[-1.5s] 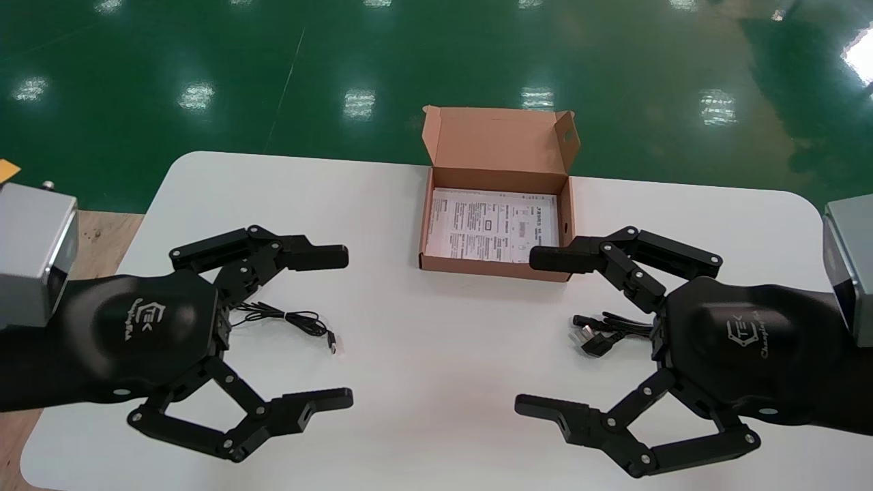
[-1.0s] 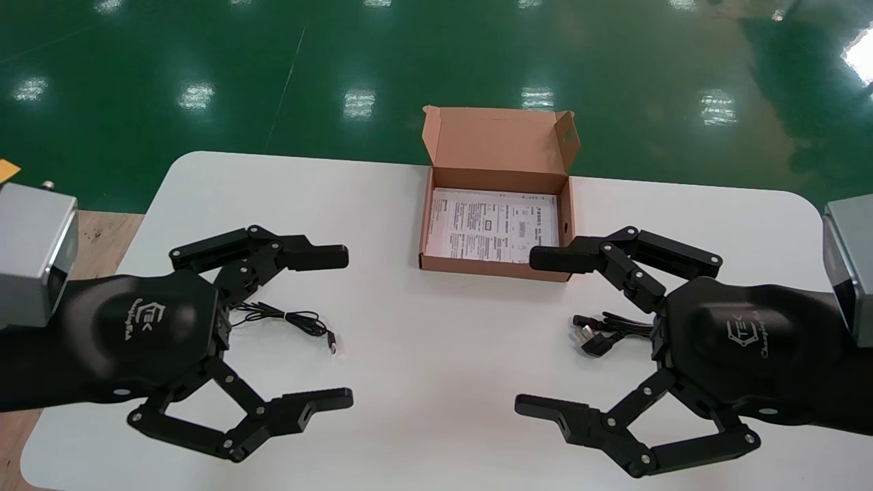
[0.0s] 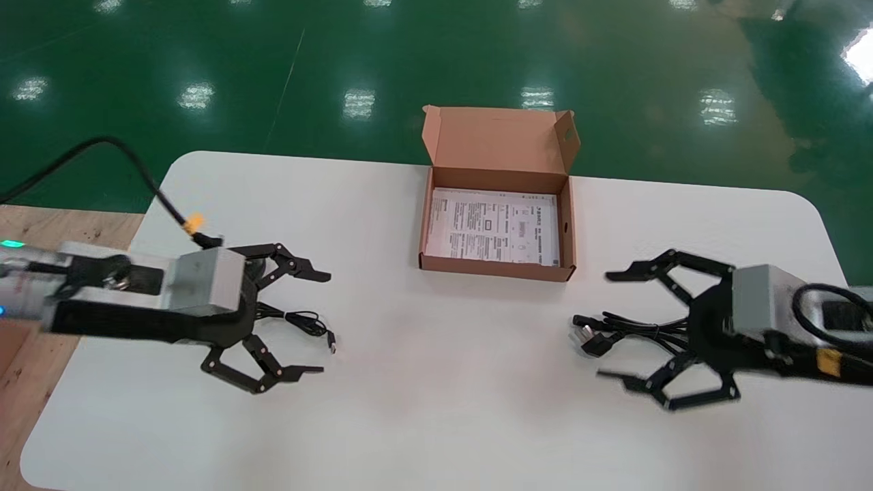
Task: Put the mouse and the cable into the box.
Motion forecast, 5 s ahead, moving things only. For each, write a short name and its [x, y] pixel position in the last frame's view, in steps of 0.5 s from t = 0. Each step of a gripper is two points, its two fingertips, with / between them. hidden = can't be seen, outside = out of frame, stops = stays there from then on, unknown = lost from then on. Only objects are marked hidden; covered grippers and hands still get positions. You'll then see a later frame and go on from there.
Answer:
black wired mouse: [256, 314] [256, 314] [256, 314] [256, 314] [256, 314] [257, 301] [259, 239] [261, 190] hidden hidden hidden
black bundled power cable: [645, 334] [645, 334] [645, 334] [645, 334] [645, 332] [647, 321] [656, 269] [651, 225] [594, 213] [536, 201] [497, 211]
robot's left gripper: [316, 370]/[325, 300] [282, 357]/[299, 301] [270, 349]/[288, 297] [266, 343]/[284, 292] [269, 341]/[285, 295] [276, 333]/[286, 305] [285, 307]/[287, 298] [270, 65]/[269, 59] outside outside outside
robot's right gripper: [606, 348]/[615, 276] [656, 351]/[658, 292] [656, 353]/[660, 298] [653, 341]/[660, 288] [652, 337]/[658, 291] [648, 328]/[652, 300] [649, 313]/[650, 304] [622, 181]/[624, 176] [520, 163]/[521, 157] [520, 184]/[521, 179] [500, 202]/[501, 197]

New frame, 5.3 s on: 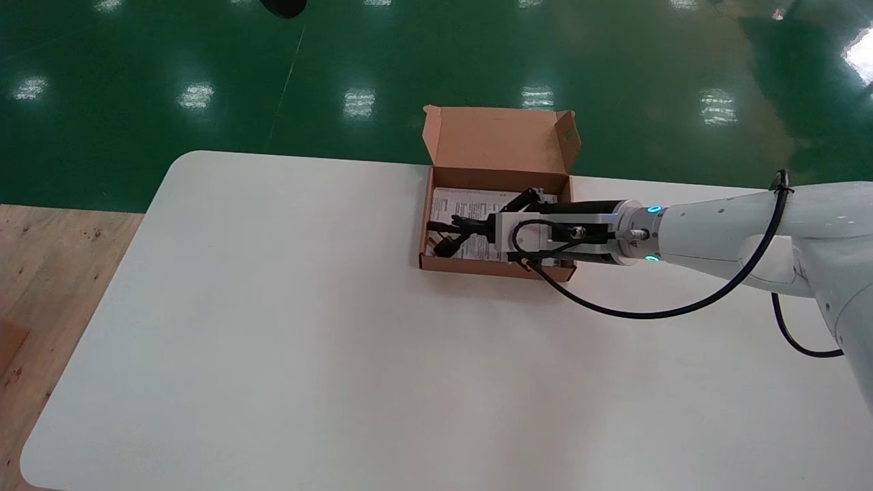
black wired mouse: [282, 3] [318, 30] [391, 91] [464, 153] [518, 200] [506, 196] stops
robot's left gripper: outside outside [482, 24]/[482, 18] [540, 145]/[539, 139] [517, 193]/[516, 188] [487, 181]/[485, 177] [487, 182]/[485, 176] [492, 201]/[485, 181] [491, 229]/[470, 188] [460, 249]/[433, 190] [397, 306]/[379, 222]
robot's right gripper: [495, 221]/[495, 216] [503, 204]/[503, 194] [621, 90]/[631, 52] [778, 92]/[803, 19] [850, 125]/outside outside outside [833, 194]/[857, 112] [709, 242]/[728, 164] [619, 291]/[636, 208] [559, 341]/[572, 246]

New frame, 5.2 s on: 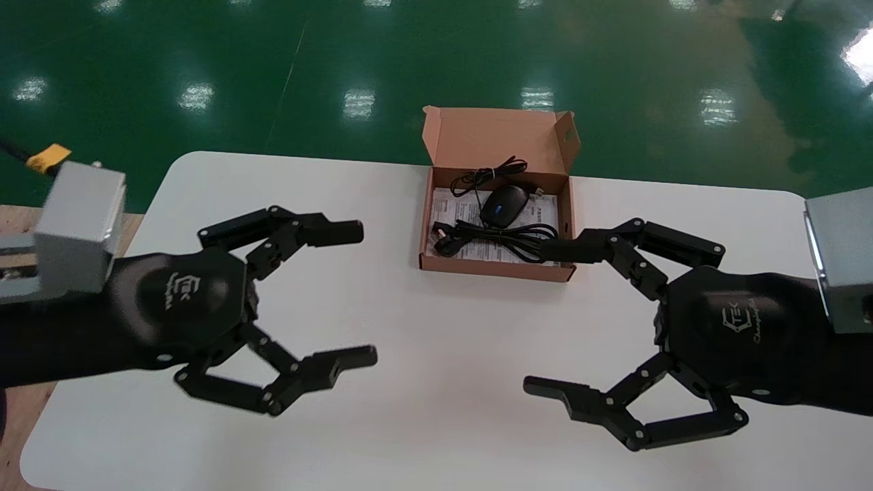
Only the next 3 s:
robot's left gripper: [365, 351]/[355, 251] [324, 420]/[326, 297] [332, 404]/[332, 287] [335, 399]/[334, 284] stops
robot's right gripper: [544, 361]/[556, 259] [537, 384]/[545, 270] stops

